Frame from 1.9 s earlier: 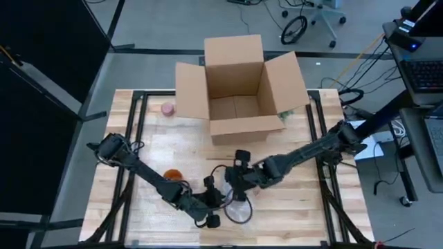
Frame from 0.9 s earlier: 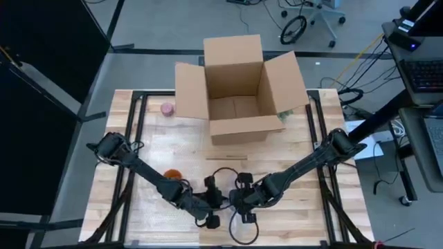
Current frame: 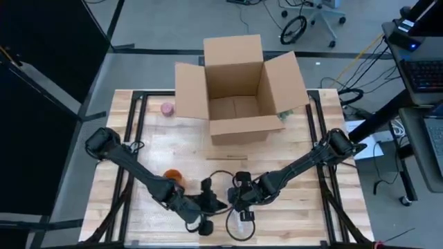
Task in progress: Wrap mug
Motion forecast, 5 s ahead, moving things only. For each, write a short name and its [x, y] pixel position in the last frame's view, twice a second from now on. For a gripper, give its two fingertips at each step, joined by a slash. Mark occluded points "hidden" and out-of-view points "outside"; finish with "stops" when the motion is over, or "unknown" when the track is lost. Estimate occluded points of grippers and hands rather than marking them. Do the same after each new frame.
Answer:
bubble wrap sheet: [240, 204] [241, 204] [242, 204] [242, 203] [244, 203] [246, 203] [245, 201] [244, 199] [246, 199] [249, 200] [252, 202]
left gripper: [228, 205]/[227, 207] [233, 198]/[232, 202] [236, 194]/[236, 198] [237, 195]/[236, 199] [236, 197]/[235, 201] [235, 197]/[234, 202] [237, 195]/[237, 201] [239, 193]/[239, 200] [245, 190]/[245, 205] [250, 188]/[250, 208] [251, 188]/[251, 208]
right gripper: [232, 199]/[233, 203] [233, 200]/[233, 204] [234, 201]/[234, 204] [235, 199]/[236, 204] [237, 194]/[237, 204] [239, 191]/[239, 205] [242, 190]/[241, 205] [245, 189]/[244, 204] [246, 190]/[245, 205] [247, 191]/[246, 206] [256, 188]/[255, 203]

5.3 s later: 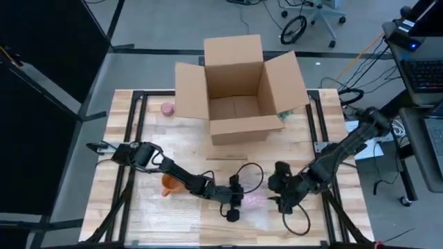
pink mug: [251, 199] [253, 201] [254, 203] [253, 202] [245, 199] [242, 197] stops
bubble wrap sheet: [253, 202] [254, 204] [255, 205] [253, 205] [244, 203] [241, 202] [241, 203] [241, 202] [240, 201] stops
left gripper: [251, 189]/[250, 207] [252, 191]/[251, 208] [254, 193]/[252, 209] [250, 193]/[247, 208] [240, 190]/[237, 204] [237, 189]/[234, 203] [240, 189]/[236, 204] [235, 188]/[233, 202] [232, 189]/[230, 203] [229, 190]/[228, 204] [228, 192]/[226, 207]
right gripper: [269, 185]/[267, 199] [264, 190]/[263, 200] [259, 195]/[259, 202] [253, 195]/[253, 200] [246, 190]/[247, 195] [250, 186]/[251, 192] [257, 185]/[257, 197] [263, 186]/[262, 201] [259, 187]/[259, 202] [254, 188]/[254, 203] [252, 186]/[254, 200]

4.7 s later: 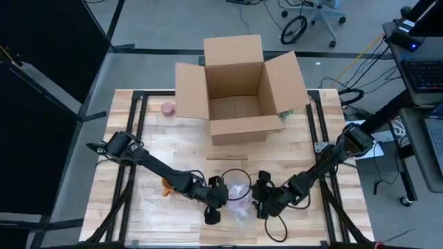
left gripper: [228, 190]/[227, 205] [224, 192]/[221, 206] [222, 185]/[220, 198] [223, 186]/[221, 200] [218, 192]/[217, 206] [213, 193]/[212, 207] [215, 193]/[214, 207] [215, 190]/[213, 204] [219, 187]/[216, 202] [226, 188]/[222, 203] [230, 191]/[226, 203]
right gripper: [252, 188]/[252, 203] [258, 186]/[258, 199] [265, 195]/[265, 208] [264, 195]/[265, 209] [269, 192]/[269, 205] [279, 198]/[278, 211] [277, 200]/[275, 213] [272, 200]/[269, 215] [265, 200]/[262, 216] [259, 196]/[255, 215] [255, 195]/[251, 214]

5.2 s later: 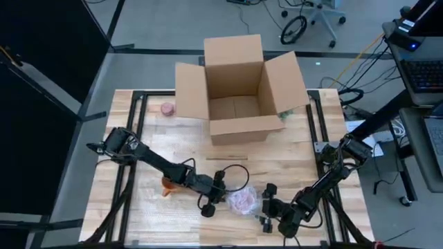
pink mug: [242, 201] [240, 204] [228, 151] [215, 99] [207, 50] [239, 60] [248, 77] [248, 91] [248, 101] [247, 107] [246, 108]
bubble wrap sheet: [245, 201] [243, 203] [232, 146] [222, 89] [215, 37] [250, 53] [256, 73] [253, 89] [249, 99] [246, 105] [245, 106]
left gripper: [230, 193]/[228, 201] [230, 196]/[227, 203] [216, 151]/[215, 159] [203, 107]/[202, 114] [195, 65]/[195, 72] [227, 66]/[226, 72] [238, 77]/[237, 84] [239, 89]/[237, 95] [239, 97]/[237, 103] [238, 101]/[237, 107] [239, 99]/[236, 109]
right gripper: [255, 195]/[250, 214] [262, 201]/[260, 219] [268, 201]/[265, 217] [274, 201]/[271, 215] [280, 201]/[276, 214] [278, 187]/[269, 196] [271, 186]/[265, 192] stops

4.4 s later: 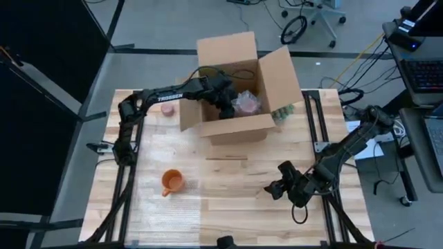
pink mug: [247, 107] [246, 107] [245, 108] [244, 109] [248, 109] [248, 109] [242, 109] [237, 109] stops
bubble wrap sheet: [246, 104] [246, 105] [245, 106] [244, 107] [243, 108] [242, 107] [239, 108] [235, 109] stops
left gripper: [238, 101]/[237, 107] [239, 99]/[236, 109] [239, 97]/[236, 110] [239, 95]/[235, 111] [249, 97]/[247, 112] [247, 99]/[244, 113] [243, 96]/[240, 111] [229, 91]/[228, 107] [190, 115]/[195, 131] [174, 145]/[178, 161] [173, 148]/[177, 163]
right gripper: [268, 185]/[264, 189] [268, 185]/[264, 189] [268, 185]/[264, 189] [268, 185]/[264, 189] [268, 185]/[264, 189] [268, 185]/[264, 189] [269, 186]/[265, 190] [272, 185]/[268, 191] [266, 178]/[267, 194] [242, 184]/[243, 201] [213, 186]/[213, 201]

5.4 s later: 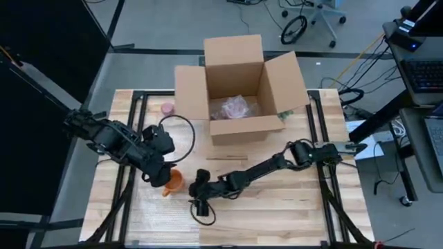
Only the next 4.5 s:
orange mug: [172, 181] [173, 182] [178, 185] [190, 193] [197, 197] stops
bubble wrap sheet: [168, 183] [169, 183] [173, 185] [182, 190] [189, 192] stops
left gripper: [173, 151]/[176, 165] [173, 152]/[176, 166] [173, 152]/[176, 168] [172, 152]/[177, 169] [172, 153]/[177, 170] [173, 155]/[178, 172] [172, 158]/[178, 175] stops
right gripper: [190, 187]/[189, 201] [191, 192]/[191, 199] [197, 197]/[197, 200] [208, 204]/[208, 207] [218, 204]/[220, 211] [234, 214]/[236, 224] [242, 221]/[242, 231] [232, 219]/[228, 226] [227, 226]/[224, 231] [226, 230]/[224, 233]

